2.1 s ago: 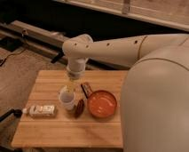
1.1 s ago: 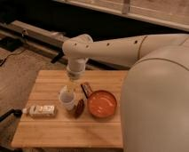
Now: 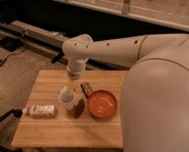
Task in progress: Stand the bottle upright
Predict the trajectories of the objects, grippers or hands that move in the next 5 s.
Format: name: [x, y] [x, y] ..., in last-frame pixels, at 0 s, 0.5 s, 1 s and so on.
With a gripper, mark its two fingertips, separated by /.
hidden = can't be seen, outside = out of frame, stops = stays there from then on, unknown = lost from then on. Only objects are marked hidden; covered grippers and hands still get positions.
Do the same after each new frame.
robot's right gripper: [70, 96]/[79, 80] [70, 96]/[79, 80] [58, 100]/[64, 80] [40, 108]/[41, 87] [37, 112]/[35, 92] [38, 117]/[36, 98] [39, 121]/[37, 103] [38, 119]/[37, 100] [39, 117]/[38, 100] [39, 119]/[39, 102] [40, 120]/[40, 103]

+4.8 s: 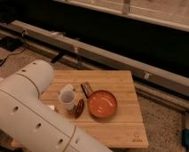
clear plastic bottle with white cap: [41, 111] [41, 111] [41, 110] [40, 108] [37, 106] hidden [32, 104] [39, 101] [48, 96] [56, 89] [55, 91]
white plastic cup: [68, 100] [68, 100] [68, 100] [68, 100] [68, 100] [68, 100] hidden [68, 99] [71, 98] [76, 95] [75, 92]
robot's right gripper: [40, 119]/[40, 102] [40, 121]/[39, 104] [41, 120]/[40, 104] [43, 117]/[42, 105] [40, 111]/[40, 108] [35, 107]/[35, 106] [35, 108]/[35, 106] [40, 107]/[40, 106] [46, 101]/[46, 100] [58, 91]/[58, 90] [56, 94]/[56, 93]

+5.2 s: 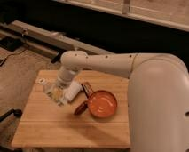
clear plastic bottle with white cap: [54, 93] [53, 95] [51, 98] [51, 99] [49, 100] [46, 101] [45, 102] [44, 103] stops
robot's right gripper: [55, 96]/[55, 95] [53, 101]/[53, 100] [51, 101]/[52, 99] [51, 101]/[51, 100] [48, 102]/[48, 101] [45, 104]/[45, 103] [43, 105]/[43, 104] [41, 108]/[42, 102] [42, 115]/[44, 97] [42, 116]/[45, 97] [44, 115]/[46, 96]

